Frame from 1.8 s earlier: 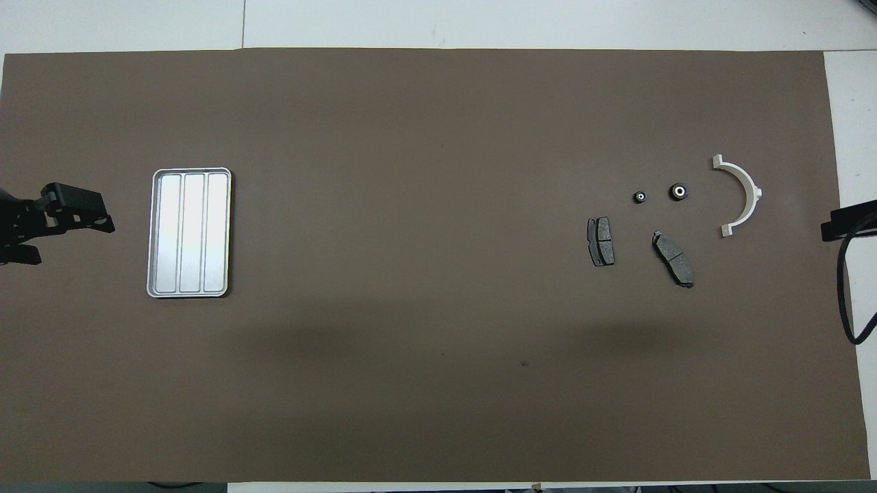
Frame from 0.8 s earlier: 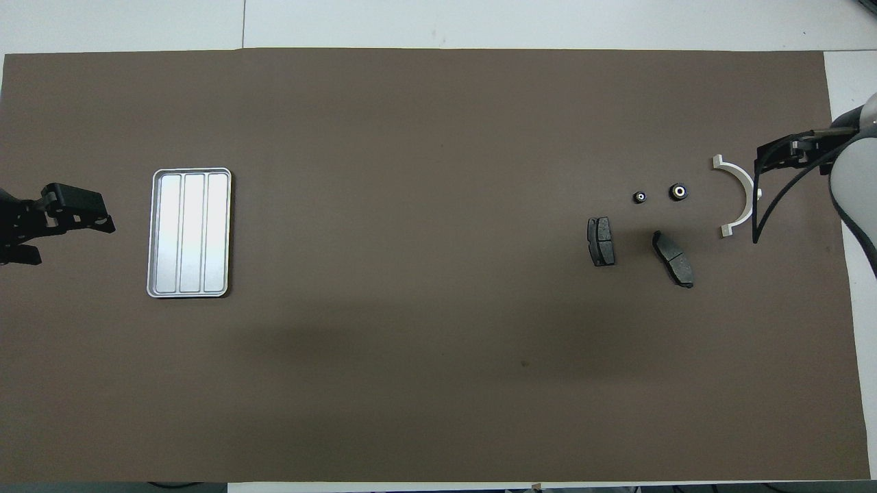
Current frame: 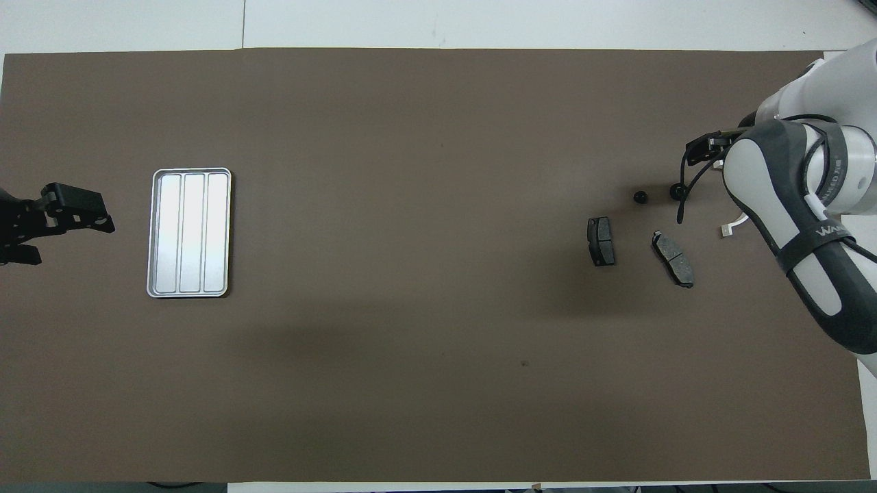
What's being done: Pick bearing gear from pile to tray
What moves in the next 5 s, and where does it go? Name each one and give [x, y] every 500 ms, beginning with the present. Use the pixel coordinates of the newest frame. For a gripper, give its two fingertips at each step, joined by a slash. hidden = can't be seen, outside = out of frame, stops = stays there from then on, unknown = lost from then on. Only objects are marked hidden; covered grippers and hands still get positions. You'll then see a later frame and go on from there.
robot's right gripper: [742, 156]/[691, 159] [717, 161]/[669, 164] [708, 172]/[661, 176] [706, 182]/[659, 186] [699, 191]/[661, 194] [687, 193]/[670, 195] [686, 164]/[668, 166] [575, 168]/[554, 168] [490, 220]/[470, 218] [464, 247]/[444, 245] [465, 261]/[447, 260]

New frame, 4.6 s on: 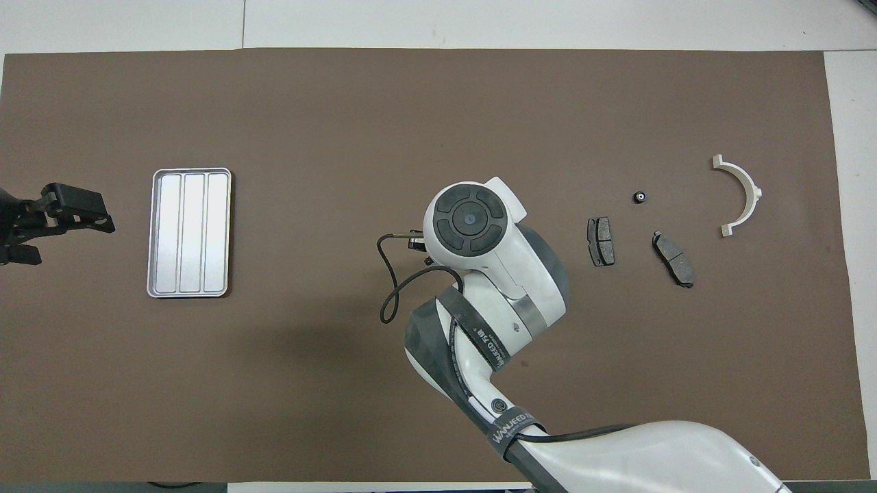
robot's left gripper: [105, 223]/[35, 254] [105, 223]/[35, 254] [105, 223]/[35, 254] [105, 223]/[35, 254] [105, 224]/[35, 254] [119, 225]/[48, 251] [193, 216]/[125, 245] [294, 225]/[238, 264] [403, 236]/[361, 272] [456, 237]/[419, 270] [461, 245]/[425, 277]
robot's right gripper: [463, 249]/[444, 247] [467, 265]/[449, 263] [464, 274]/[446, 272] [471, 274]/[437, 272] [532, 216]/[484, 209] [658, 156]/[613, 158] [679, 162]/[636, 166] [671, 182]/[630, 186] [684, 188]/[644, 192] [675, 186]/[636, 189] [667, 187]/[629, 191]

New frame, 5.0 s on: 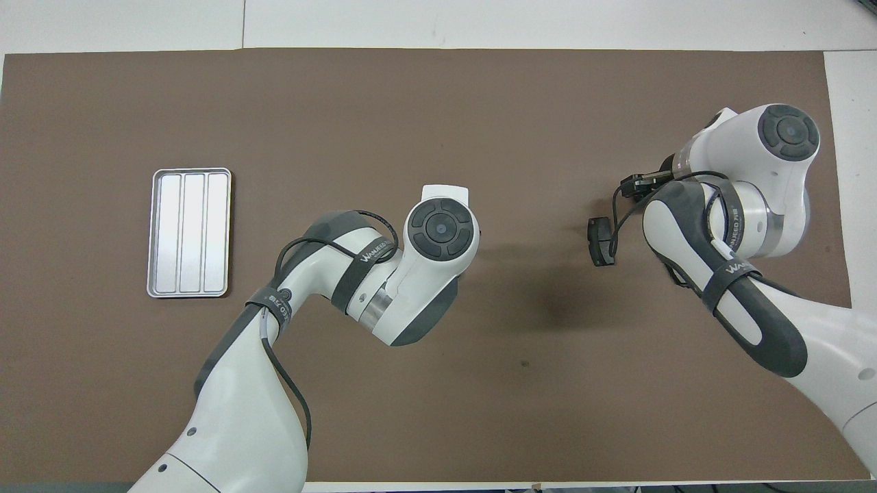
large black bearing gear: hidden hidden hidden hidden hidden hidden [354, 199] [241, 201] [194, 220] [194, 243] [197, 252]
robot's left gripper: [461, 244]/[424, 276] [462, 254]/[426, 284] [466, 254]/[430, 284] [467, 259]/[436, 285] [461, 262]/[445, 275] [443, 254]/[430, 265] [338, 212]/[321, 222] [217, 209]/[197, 213] [199, 227]/[180, 229] [195, 244]/[177, 245] [201, 248]/[183, 249]
robot's right gripper: [667, 187]/[629, 191] [664, 188]/[627, 192] [657, 189]/[628, 192] [651, 191]/[623, 195] [645, 192]/[634, 193] [649, 182]/[638, 184] [637, 160]/[625, 162] [509, 200]/[495, 200] [442, 257]/[429, 257] [437, 260]/[425, 259] [438, 263]/[427, 263]

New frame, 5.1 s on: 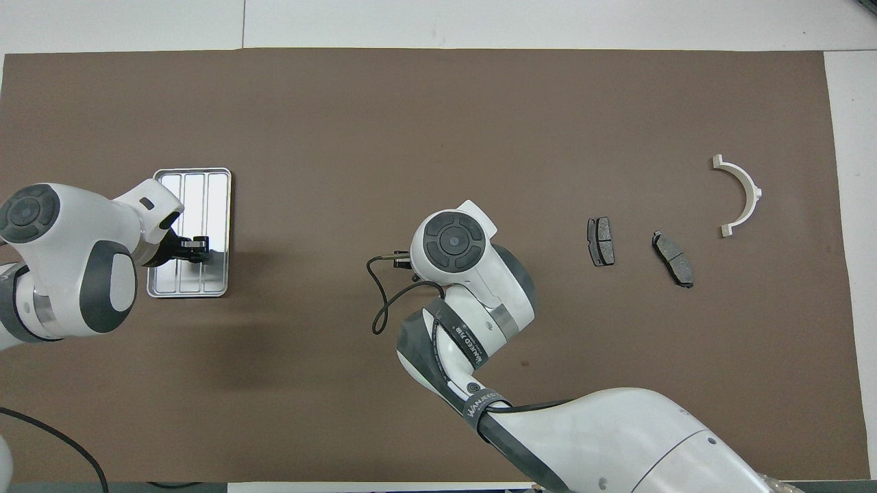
robot's left gripper: [205, 251]/[187, 252] [209, 251]/[183, 253] [270, 215]/[221, 230] [381, 229]/[338, 257] [438, 243]/[398, 269] [443, 251]/[406, 275] [446, 261]/[414, 281] [439, 265]/[422, 275] [435, 262]/[422, 270] [435, 261]/[422, 270] [398, 233]/[385, 243]
robot's right gripper: [439, 263]/[426, 263] [473, 228]/[431, 222] [624, 140]/[570, 141] [810, 166]/[738, 175] [835, 198]/[760, 203] [859, 205]/[786, 207] stops

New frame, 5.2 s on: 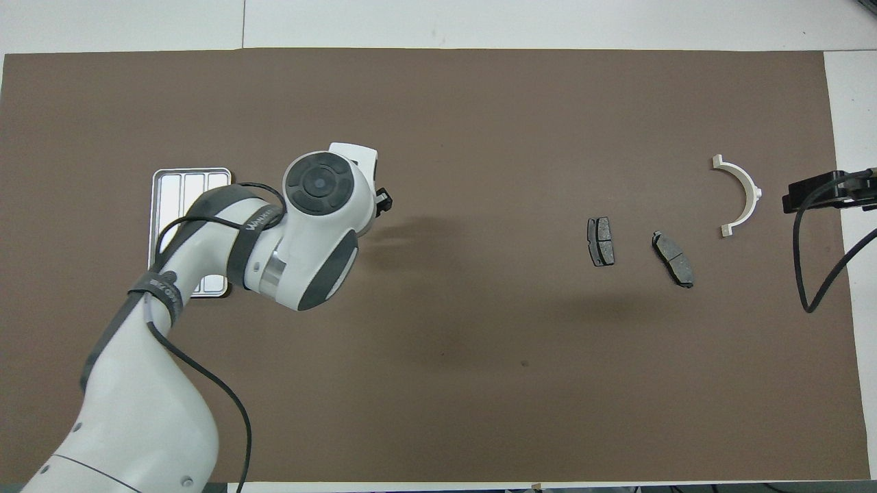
small black bearing gear: hidden [233, 183] [204, 192] [202, 205] [199, 212] [194, 215] stops
robot's left gripper: [364, 218]/[351, 227] [242, 192]/[226, 199] [189, 199]/[172, 203] [202, 213]/[186, 216] [198, 214]/[182, 217] [206, 208]/[169, 216] [158, 184]/[103, 197] [112, 211]/[48, 227] [104, 226]/[36, 242] [91, 211]/[20, 228] [93, 209]/[23, 226]

